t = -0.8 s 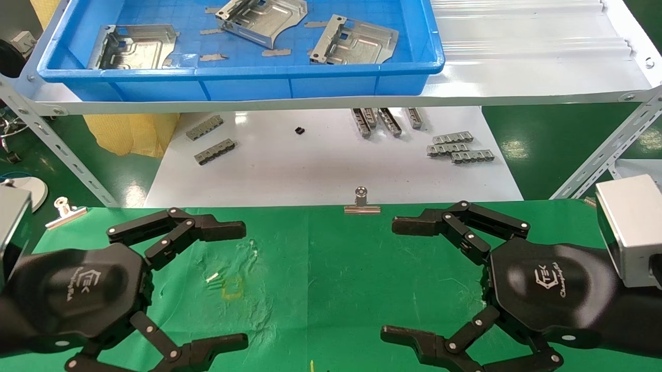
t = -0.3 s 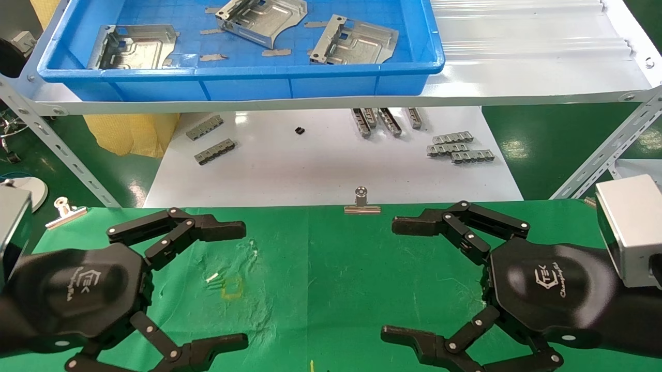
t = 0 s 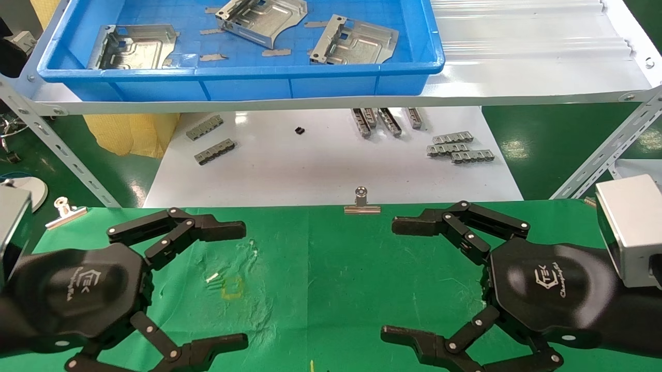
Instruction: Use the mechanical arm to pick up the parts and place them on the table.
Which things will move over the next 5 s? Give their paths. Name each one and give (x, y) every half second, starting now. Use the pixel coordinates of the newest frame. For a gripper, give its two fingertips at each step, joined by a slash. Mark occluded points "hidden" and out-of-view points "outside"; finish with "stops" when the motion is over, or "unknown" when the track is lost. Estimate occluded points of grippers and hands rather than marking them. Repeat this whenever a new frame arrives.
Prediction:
robot's left gripper: (245, 327)/(242, 235) (245, 327)/(242, 235) (245, 327)/(242, 235) (245, 327)/(242, 235) (245, 318)/(242, 228) (276, 120)/(252, 65) (289, 5)/outside (271, 4)/outside (263, 2)/outside outside outside
robot's right gripper: (389, 337)/(392, 228) (389, 337)/(392, 228) (385, 331)/(388, 231) (376, 311)/(379, 244) (370, 287)/(371, 263) (369, 278)/(370, 272) (369, 277)/(370, 272) (369, 277)/(370, 272) (369, 281)/(370, 268) (372, 301)/(375, 252) (382, 326)/(386, 234)

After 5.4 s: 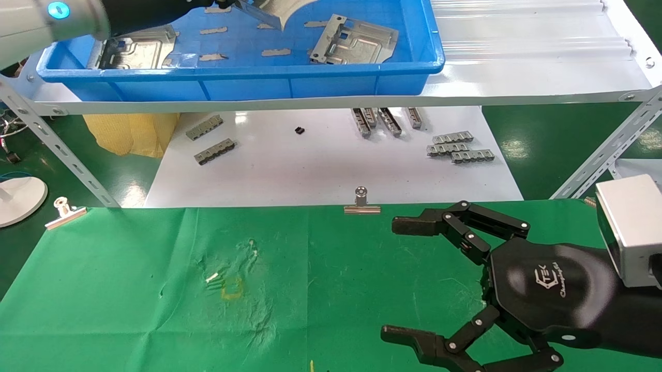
stamped metal bracket: (275, 1) (267, 127) (258, 254) (243, 285) (235, 283) stops
robot's left gripper: outside (273, 16)/(269, 8) (262, 188)/(261, 179) (247, 253)/(247, 245) (239, 256)/(239, 248) (237, 256)/(237, 240) (233, 265)/(229, 231) (239, 261)/(231, 214) (245, 256)/(234, 202) (246, 265)/(235, 202) (245, 311)/(241, 226)

